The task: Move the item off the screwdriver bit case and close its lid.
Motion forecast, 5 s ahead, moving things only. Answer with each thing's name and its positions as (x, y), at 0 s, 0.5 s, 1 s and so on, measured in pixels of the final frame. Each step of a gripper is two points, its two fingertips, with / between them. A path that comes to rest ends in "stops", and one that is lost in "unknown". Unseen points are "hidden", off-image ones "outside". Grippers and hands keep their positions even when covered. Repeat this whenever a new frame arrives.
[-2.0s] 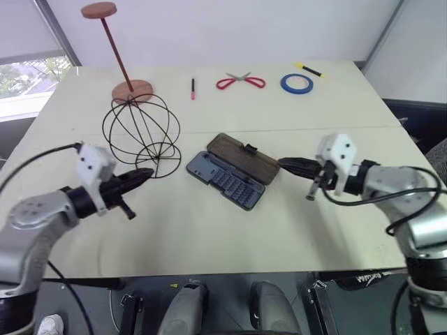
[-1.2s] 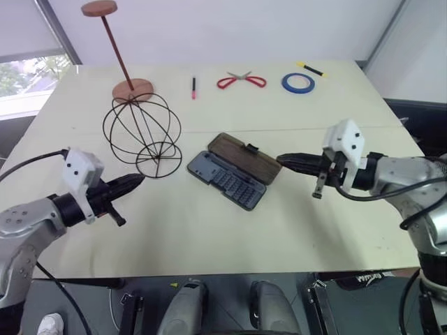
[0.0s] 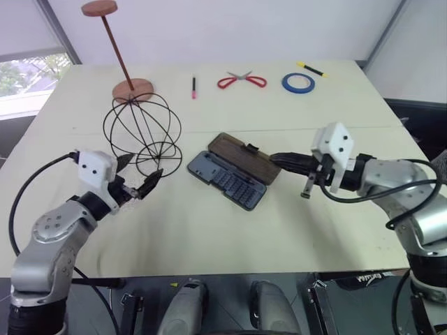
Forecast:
black wire hat stand: (142, 135) (142, 135) (142, 135) (135, 131) (66, 139) (19, 156) (18, 165) (19, 165) (17, 166) (17, 167) (14, 170)
left gripper: (135, 154)/(163, 169) (142, 144)/(174, 156) (153, 148)/(166, 151) (137, 145)/(140, 145) (68, 161)/(71, 162) (25, 179)/(28, 180) (23, 190)/(36, 189) (42, 191)/(74, 188) (161, 162)/(185, 176) (177, 148)/(195, 169) (192, 144)/(208, 167)
right gripper: (269, 156)/(269, 159) (267, 157)/(267, 160) (268, 156)/(268, 158) (267, 156)/(267, 158) (264, 156)/(264, 159) (259, 156)/(259, 159) (256, 156)/(256, 159) (258, 155)/(258, 157) (269, 149)/(267, 159) (286, 145)/(271, 175) (289, 142)/(269, 158)

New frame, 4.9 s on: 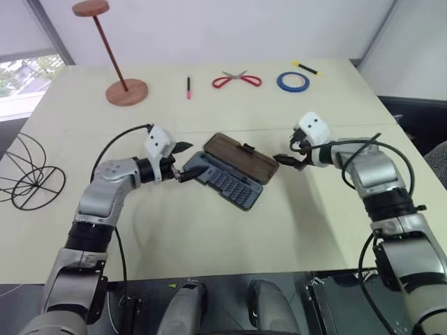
black wire hat stand: (14, 170) (14, 170) (12, 171) (10, 172) (10, 172) (10, 172) (10, 172) (10, 172) (9, 173) (8, 175) (7, 176)
screwdriver bit case with tinted lid: (231, 172) (231, 172) (230, 170) (223, 175) (219, 180) (219, 183) (219, 184) (217, 183) (211, 186) (201, 196) (195, 202)
left gripper: (193, 144)/(210, 167) (184, 144)/(200, 165) (182, 144)/(200, 165) (176, 135)/(195, 155) (171, 129)/(191, 148) stops
right gripper: (293, 139)/(272, 156) (274, 154)/(256, 167) (267, 156)/(260, 163) (252, 152)/(251, 155) (236, 145)/(235, 152) (241, 136)/(239, 155) (243, 143)/(236, 161) (247, 152)/(241, 163) (243, 158)/(243, 160) (232, 163)/(232, 165) (223, 166)/(223, 168)

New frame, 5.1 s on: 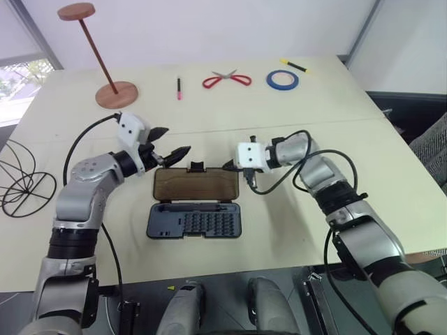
left gripper: (169, 128)/(191, 146) (167, 127)/(190, 144) (168, 138)/(188, 154) (168, 169)/(181, 182) (168, 209)/(171, 213) (172, 218)/(173, 220) (177, 216)/(179, 218) (186, 216)/(187, 219) (168, 221)/(169, 224) stops
right gripper: (222, 166)/(222, 168) (216, 167)/(216, 169) (221, 160)/(221, 171) (228, 145)/(224, 172) (226, 142)/(222, 172) (225, 144)/(222, 173) (220, 147)/(212, 169) (222, 160)/(213, 179) (221, 162)/(212, 181) (220, 164)/(213, 177) (217, 165)/(215, 172)

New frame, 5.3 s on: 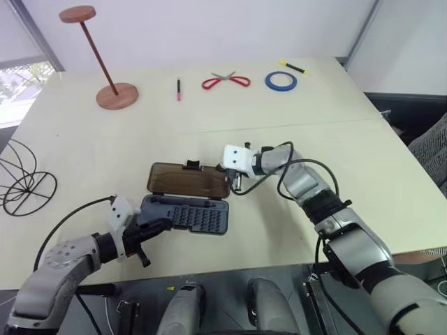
screwdriver bit case with tinted lid: (186, 198) (187, 196) (188, 198) (188, 200) (186, 201) (186, 203) (187, 204) (189, 212) (192, 219) stops
left gripper: (170, 221)/(172, 223) (177, 201)/(179, 204) (185, 176)/(187, 179) (184, 147)/(186, 150) (158, 145)/(159, 148) (152, 158)/(153, 161) (155, 161)/(156, 163) (160, 182)/(161, 184) (155, 200)/(156, 203) (174, 174)/(174, 176) (197, 172)/(197, 174)
right gripper: (216, 166)/(216, 169) (215, 163)/(215, 166) (215, 165)/(216, 167) (215, 166)/(216, 169) (213, 167)/(213, 170) (212, 167)/(213, 170) (219, 155)/(219, 177) (247, 135)/(242, 170) (259, 140)/(248, 172) (237, 186)/(234, 194) (217, 232)/(217, 235)

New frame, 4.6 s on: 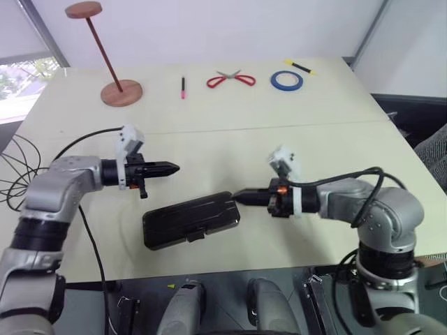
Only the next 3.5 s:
left gripper: (180, 167)/(180, 169) (202, 174)/(202, 176) (204, 180)/(203, 182) (199, 200)/(198, 203) (196, 200)/(196, 203) (192, 202)/(191, 205) (208, 193)/(207, 196) (216, 191)/(214, 193)
right gripper: (231, 196)/(231, 198) (213, 241)/(213, 244) (203, 247)/(203, 250) (191, 236)/(191, 239) (196, 234)/(196, 237) (194, 233)/(194, 236) (191, 230)/(191, 233) (200, 228)/(200, 230)

